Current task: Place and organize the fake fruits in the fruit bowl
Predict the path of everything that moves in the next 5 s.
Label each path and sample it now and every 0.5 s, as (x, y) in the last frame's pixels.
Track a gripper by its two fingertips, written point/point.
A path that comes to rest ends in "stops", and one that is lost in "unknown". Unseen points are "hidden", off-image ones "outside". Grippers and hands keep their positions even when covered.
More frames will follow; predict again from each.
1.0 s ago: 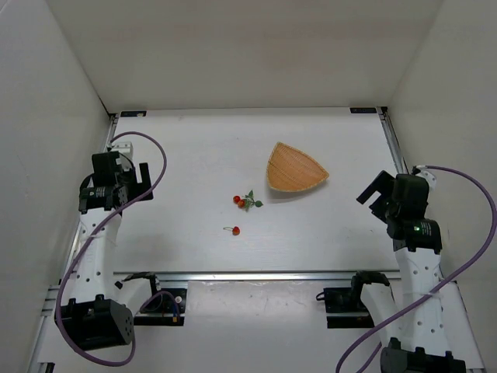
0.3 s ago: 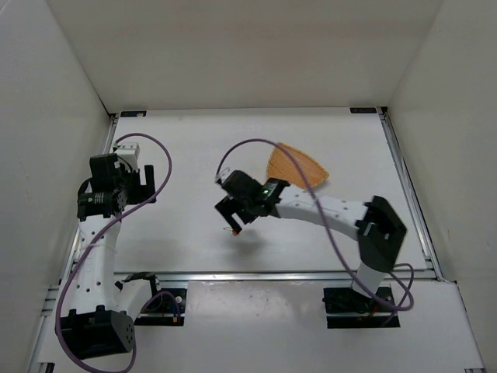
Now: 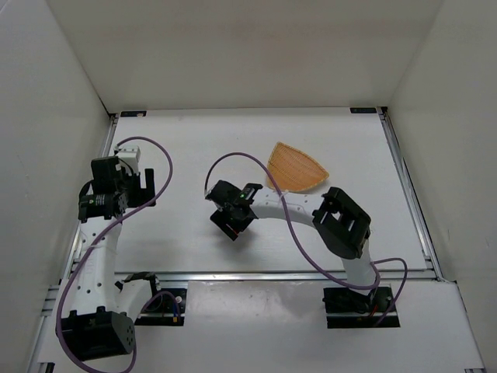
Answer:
single red cherry with stem: (235, 231) hidden hidden (290, 167) (290, 169) (290, 169) (290, 169) (290, 169) hidden hidden (291, 166)
red cherry sprig with green leaves: hidden hidden hidden (247, 201) (247, 201) (245, 200) (240, 197) (264, 157) (292, 176) (297, 175) (298, 173)
robot's left gripper: (125, 195)/(152, 195) (124, 197)/(152, 197) (132, 196)/(158, 198) (188, 178)/(209, 192) (234, 185)/(249, 203) (240, 197)/(248, 208) (239, 201)/(239, 201) (266, 152)/(266, 152) (280, 160)/(293, 178) (219, 124)/(241, 139) (113, 189)/(141, 188)
robot's right gripper: (232, 236)/(245, 223) (232, 233)/(235, 229) (246, 191)/(252, 189) (288, 172)/(304, 175) (301, 167)/(320, 172) (316, 168)/(335, 176) (316, 167)/(336, 174) (330, 169)/(348, 179) (345, 172)/(364, 185) (354, 178)/(377, 194) (356, 194)/(381, 209)

